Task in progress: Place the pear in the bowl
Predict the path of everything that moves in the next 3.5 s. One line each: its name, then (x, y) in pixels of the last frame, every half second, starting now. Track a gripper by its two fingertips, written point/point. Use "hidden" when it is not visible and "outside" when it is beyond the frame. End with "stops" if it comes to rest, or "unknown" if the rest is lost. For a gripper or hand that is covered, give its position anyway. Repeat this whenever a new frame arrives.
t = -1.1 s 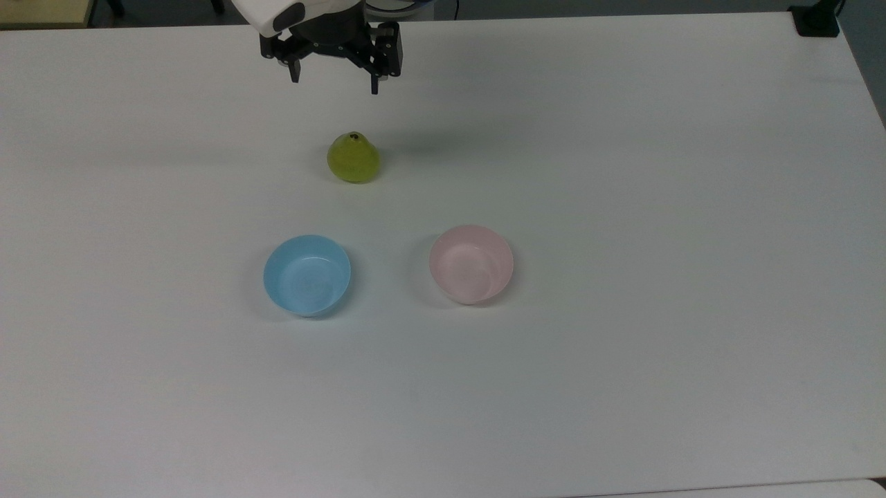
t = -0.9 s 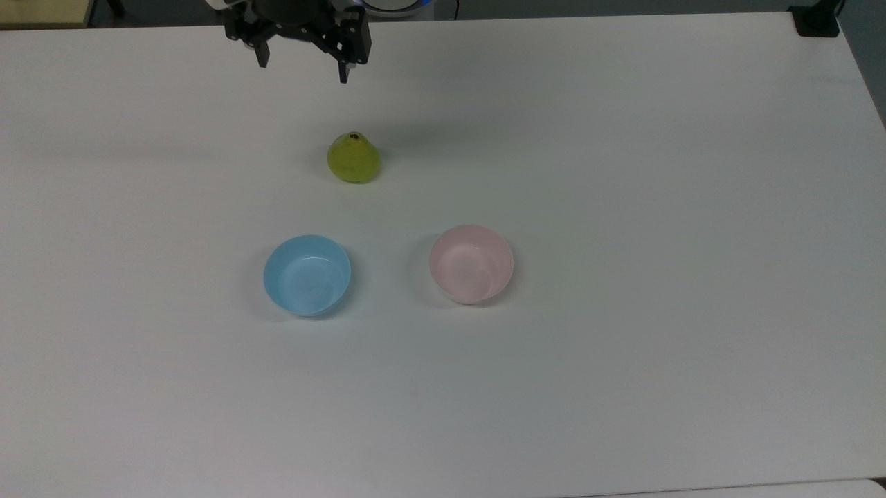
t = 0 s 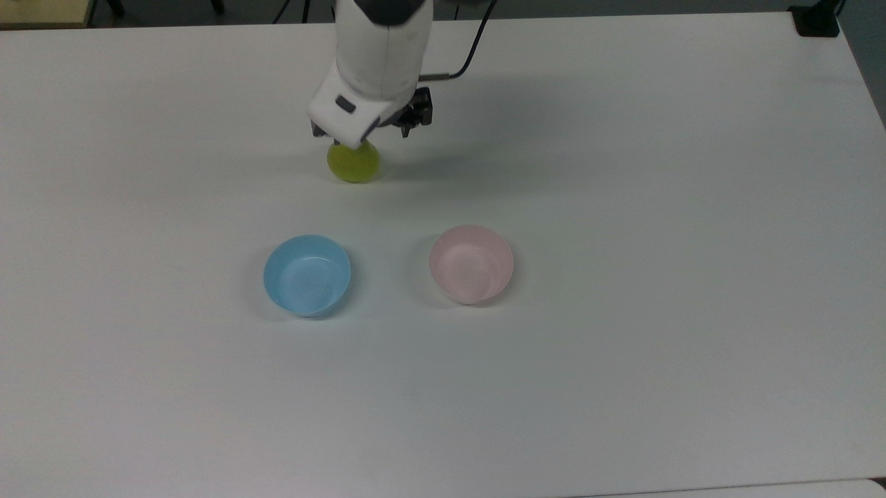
green pear: (353, 158) (353, 158) (354, 158) (396, 176) (458, 227) (476, 263) stops
gripper: (339, 142)/(402, 136) (326, 164)/(380, 152) (332, 171)/(376, 161) (374, 176)/(427, 166) (436, 250)/(488, 243) (449, 267)/(504, 260) (389, 188)/(459, 184) (277, 77)/(349, 83)

